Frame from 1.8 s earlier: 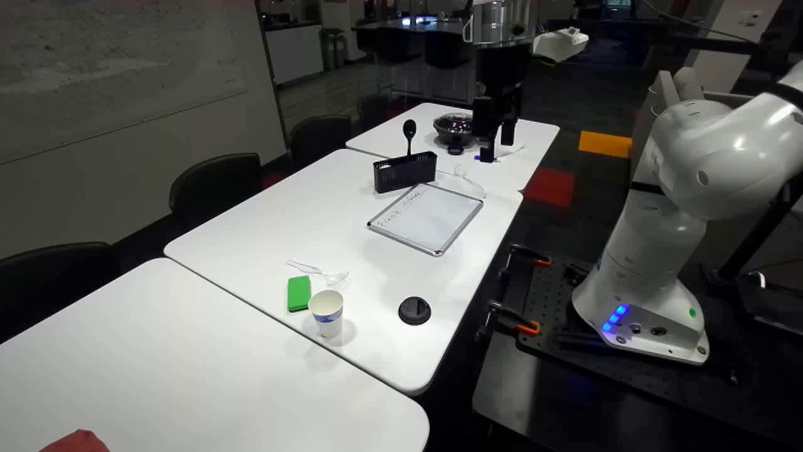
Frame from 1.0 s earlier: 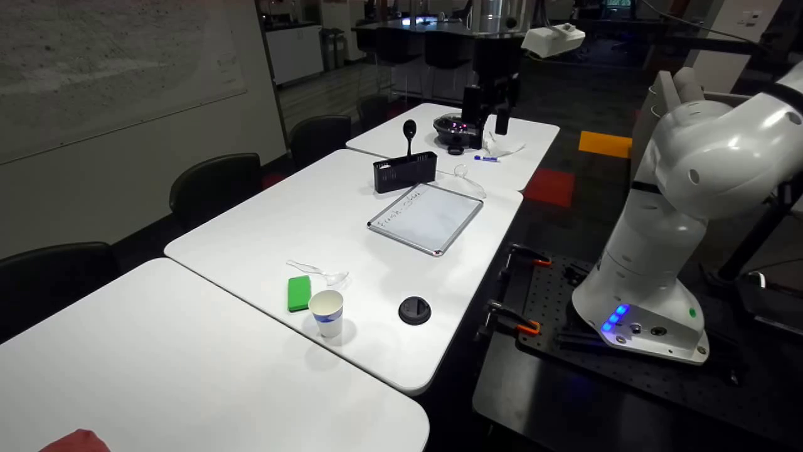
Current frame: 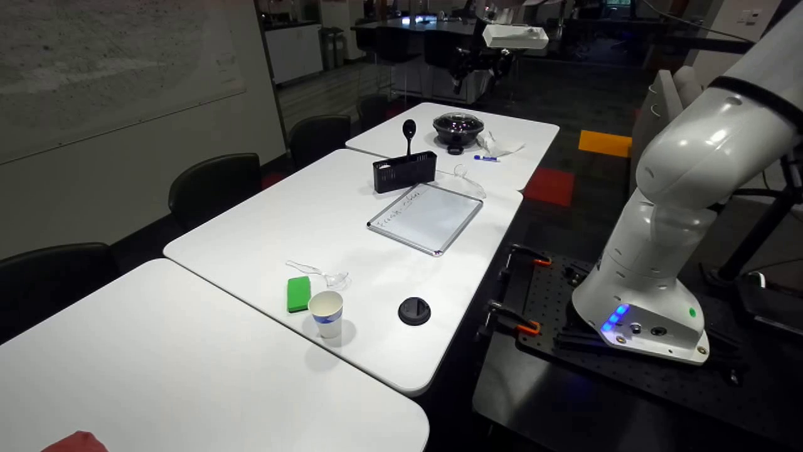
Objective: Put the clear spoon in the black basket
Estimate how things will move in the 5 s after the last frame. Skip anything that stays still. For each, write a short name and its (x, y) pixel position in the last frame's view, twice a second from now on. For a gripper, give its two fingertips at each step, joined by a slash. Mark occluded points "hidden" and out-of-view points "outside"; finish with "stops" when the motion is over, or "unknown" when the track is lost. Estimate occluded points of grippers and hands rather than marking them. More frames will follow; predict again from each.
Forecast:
gripper: (486, 92)/(457, 93) (497, 106)/(467, 107) (495, 108)/(466, 109) (481, 125)/(455, 127) (477, 147)/(454, 149) (486, 159)/(463, 161) (484, 160)/(461, 162) (477, 170)/(455, 172) (480, 175)/(458, 177) (478, 180)/(463, 181) (470, 181)/(466, 181)

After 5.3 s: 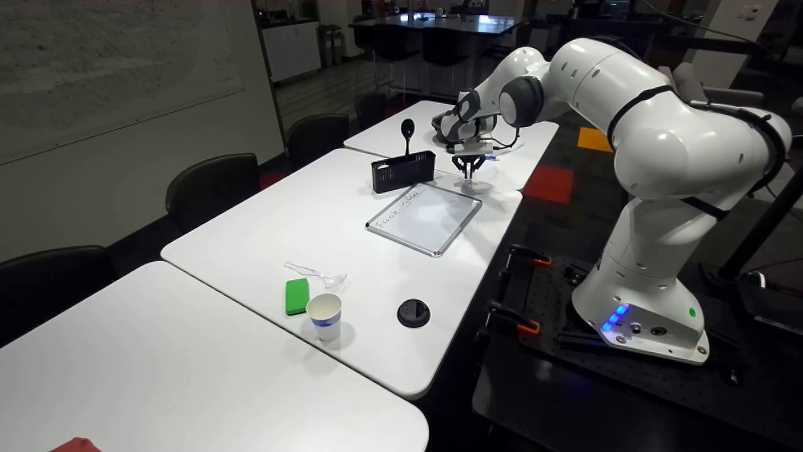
clear plastic spoon: (468, 177) (469, 153) (463, 132) (452, 114) (447, 108) (447, 106) (448, 97) (441, 98) (439, 103) (437, 102) (427, 119)
gripper: (471, 176)/(467, 177) (473, 153)/(469, 153) (463, 130)/(459, 130) (452, 111)/(448, 112) (445, 105)/(440, 106) (447, 104)/(443, 106) (448, 86)/(442, 88) (444, 77)/(439, 78) (448, 77)/(444, 78) (441, 78)/(436, 78) (425, 98)/(421, 98)

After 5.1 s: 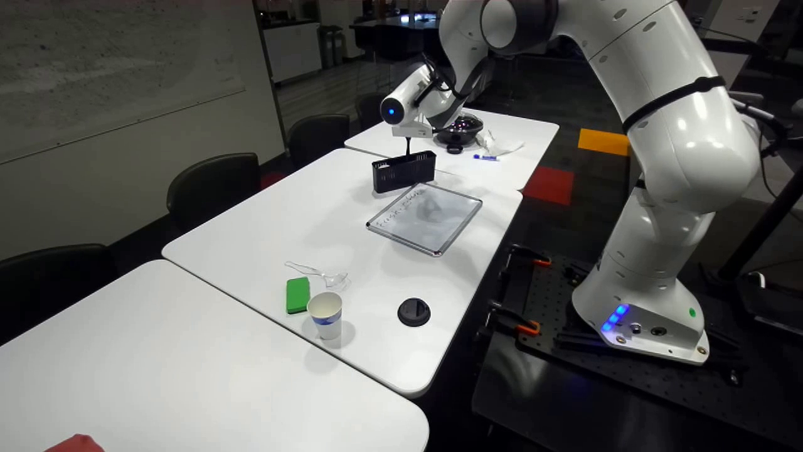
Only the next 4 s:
clear plastic spoon: (425, 122) (424, 135) (424, 142) hidden hidden hidden hidden hidden (422, 158)
black plastic spoon: (409, 143) (408, 146) hidden hidden hidden hidden hidden hidden (390, 151)
gripper: (424, 100)/(420, 100) (427, 114)/(422, 114) (427, 122)/(423, 122) (427, 131)/(423, 131) (427, 139)/(424, 140) (430, 142)/(423, 143) (432, 139)/(413, 141) (426, 128)/(404, 130) (433, 114)/(411, 113)

